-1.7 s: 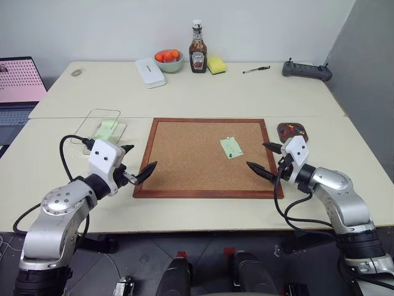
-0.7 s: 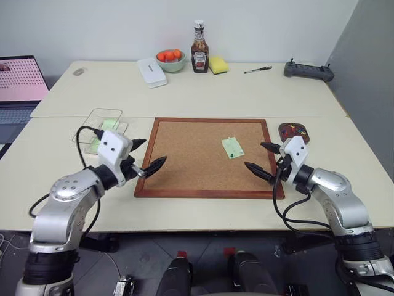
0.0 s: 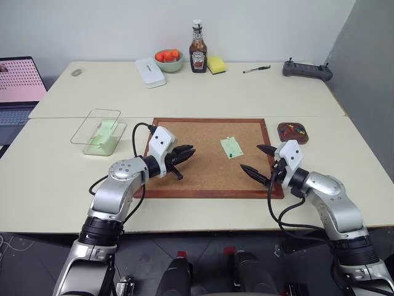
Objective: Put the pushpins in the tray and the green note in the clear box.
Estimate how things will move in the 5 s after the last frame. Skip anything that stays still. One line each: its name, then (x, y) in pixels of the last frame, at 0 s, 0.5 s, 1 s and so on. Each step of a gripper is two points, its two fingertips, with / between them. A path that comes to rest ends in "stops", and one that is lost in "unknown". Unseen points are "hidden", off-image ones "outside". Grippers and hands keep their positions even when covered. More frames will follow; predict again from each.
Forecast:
white pushpin: (228, 138) (228, 138) (228, 138) (228, 138) hidden hidden hidden hidden hidden (284, 132) hidden
left gripper: (193, 146)/(196, 149) (196, 152)/(197, 155) (198, 158)/(199, 160) (199, 160)/(199, 162) stops
right gripper: (240, 164)/(256, 146) (230, 154)/(246, 140) (221, 144)/(237, 134) (223, 140)/(231, 135) (226, 137)/(229, 135) (239, 123)/(242, 121) (263, 117)/(265, 116) (280, 128)/(283, 126) (281, 129)/(287, 124) (275, 128)/(289, 119) (251, 143)/(269, 131)

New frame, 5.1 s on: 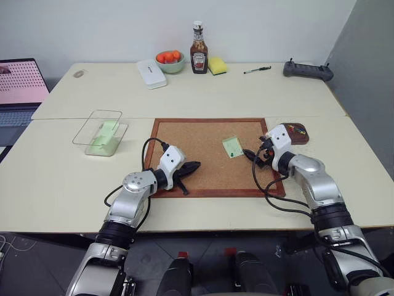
white pushpin: (240, 152) (240, 152) (240, 152) (236, 147) (263, 137) (291, 131) hidden (295, 138) stops
right gripper: (243, 150)/(260, 138) (240, 151)/(249, 143) (239, 151)/(243, 147) (235, 146)/(238, 144) (261, 137)/(264, 134) (290, 132)/(293, 129) (288, 135)/(295, 130) (289, 127)/(299, 119) (258, 140)/(271, 128) (230, 155)/(242, 144) (229, 156)/(234, 150)

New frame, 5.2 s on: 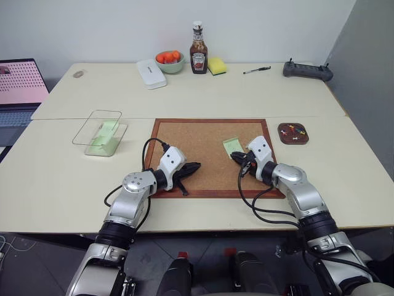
green paper note: (232, 147) (229, 136) (227, 131) (228, 129) (226, 129) (224, 128) (222, 127) (222, 128) (222, 128) (220, 133) (218, 136)
green pushpin: (231, 155) (228, 143) (227, 137) (226, 137) (224, 137) (222, 137) (220, 135) (221, 131) (221, 126) (224, 124) hidden
left gripper: (200, 163)/(201, 165) (200, 163)/(201, 165) (197, 156)/(200, 159) (201, 138)/(207, 140) (216, 127)/(220, 125) (222, 124)/(226, 123) (225, 123)/(228, 122) (223, 125)/(225, 124) (220, 128)/(222, 126) (221, 130)/(223, 128) (218, 133)/(221, 131)
right gripper: (230, 155)/(233, 152) (227, 143)/(229, 140) (226, 138)/(228, 135) (225, 137)/(227, 134) (223, 138)/(225, 135) (221, 138)/(222, 135) (219, 137)/(221, 134) (220, 132)/(221, 129) (220, 128)/(222, 125) (239, 124)/(241, 121) (272, 125)/(274, 123)

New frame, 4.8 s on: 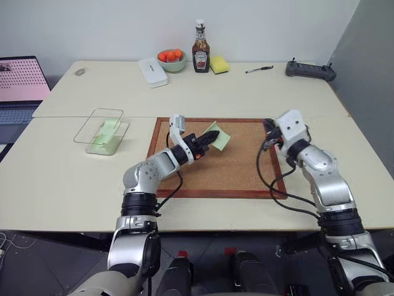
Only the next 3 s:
green paper note: (217, 136) (219, 138) (219, 137) (198, 118) (164, 123) (129, 128) (102, 131)
left gripper: (217, 133)/(220, 131) (220, 134)/(222, 133) (219, 134)/(222, 131) (199, 114)/(201, 112) (160, 119)/(163, 115) (121, 124)/(124, 119) (91, 128)/(97, 120)
right gripper: (262, 122)/(265, 120) (286, 130)/(288, 128) (283, 133)/(294, 127) (267, 113)/(281, 104) (237, 122)/(251, 107) (207, 131)/(221, 110) (183, 138)/(197, 112)

